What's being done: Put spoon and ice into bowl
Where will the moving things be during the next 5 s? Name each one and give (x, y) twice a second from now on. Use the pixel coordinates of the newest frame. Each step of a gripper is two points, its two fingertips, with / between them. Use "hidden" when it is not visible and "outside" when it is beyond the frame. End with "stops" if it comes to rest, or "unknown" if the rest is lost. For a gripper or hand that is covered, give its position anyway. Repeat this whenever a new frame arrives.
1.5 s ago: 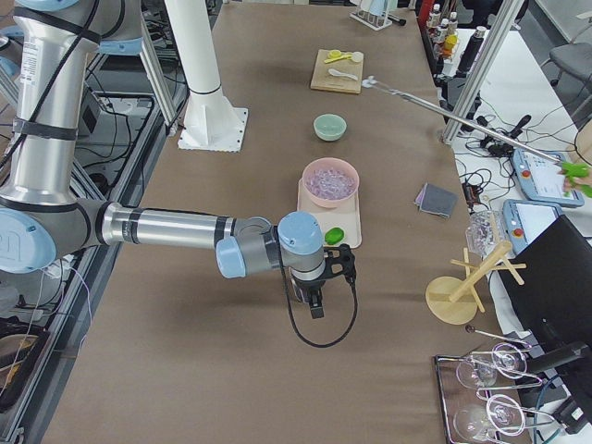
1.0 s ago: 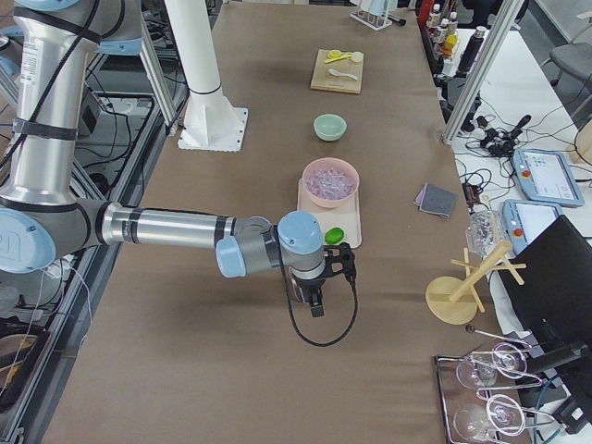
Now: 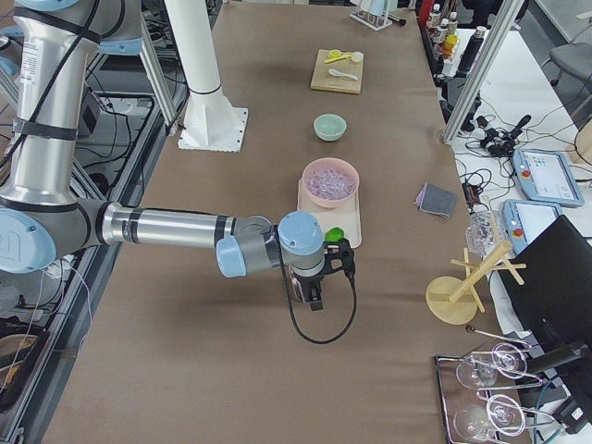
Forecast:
white spoon: (342, 74) (342, 74) (342, 74) (342, 74) (342, 74) (342, 74) (342, 74) (344, 80) (345, 87) (344, 99) (339, 114)
left gripper: (313, 310)/(321, 309) (316, 290)/(324, 289) (319, 270)/(326, 269) (324, 235)/(331, 234) (328, 201)/(335, 200) (328, 193)/(335, 191) (328, 184)/(335, 183) (329, 185)/(336, 183) (331, 186)/(337, 184) stops
right gripper: outside outside (338, 13)/(339, 11) (342, 31)/(343, 29) (346, 53)/(347, 50) (346, 66)/(347, 62) (346, 78)/(347, 74) (348, 85)/(349, 81) (351, 91)/(351, 88) (349, 102)/(349, 99) (343, 117)/(344, 114)

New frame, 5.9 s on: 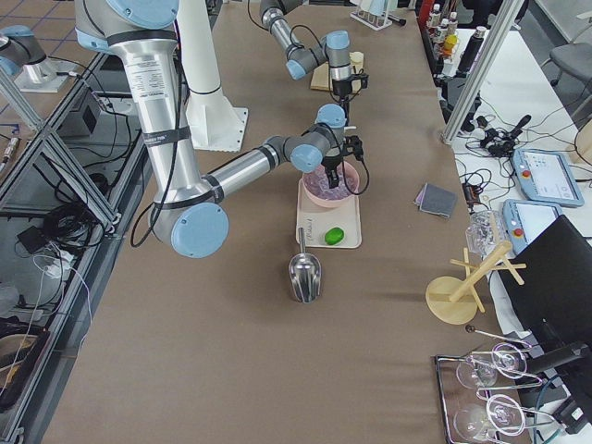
clear ice cube: (336, 186) (336, 186) (336, 186) (337, 185) (338, 174) (336, 152) (333, 129) (332, 129) (329, 129) (324, 129) (324, 129)
left gripper: (331, 189)/(338, 187) (332, 188)/(339, 186) (333, 188)/(340, 186) (334, 187)/(340, 185) (335, 176)/(342, 174) (333, 153)/(339, 151) (330, 130)/(336, 129) (330, 130)/(336, 129) (338, 165)/(345, 164) (353, 226)/(360, 225) (344, 274)/(353, 273)
right gripper: (345, 129)/(345, 126) (346, 129)/(346, 125) (347, 129)/(347, 124) (348, 129)/(348, 124) (351, 121)/(351, 117) (354, 91)/(354, 87) (356, 54)/(357, 50) (356, 44)/(357, 41) (352, 33)/(353, 30) (345, 22)/(346, 19) (345, 15)/(346, 13)

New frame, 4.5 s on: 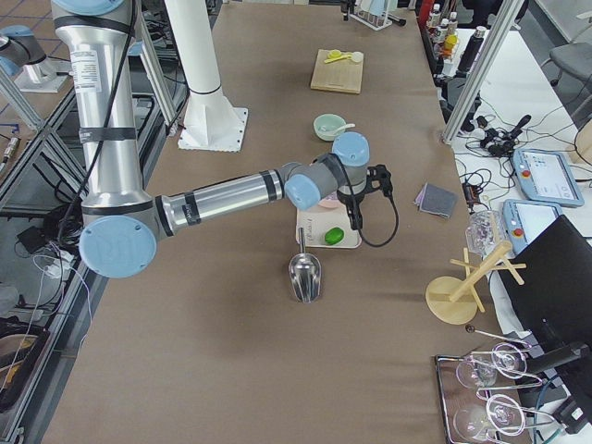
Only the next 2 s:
left gripper: (353, 229)/(361, 228) (344, 277)/(352, 276) (337, 309)/(346, 308) (335, 313)/(344, 312) (333, 317)/(342, 316)
right gripper: (345, 21)/(346, 19) (345, 15)/(346, 12) (345, 10)/(346, 8) stops

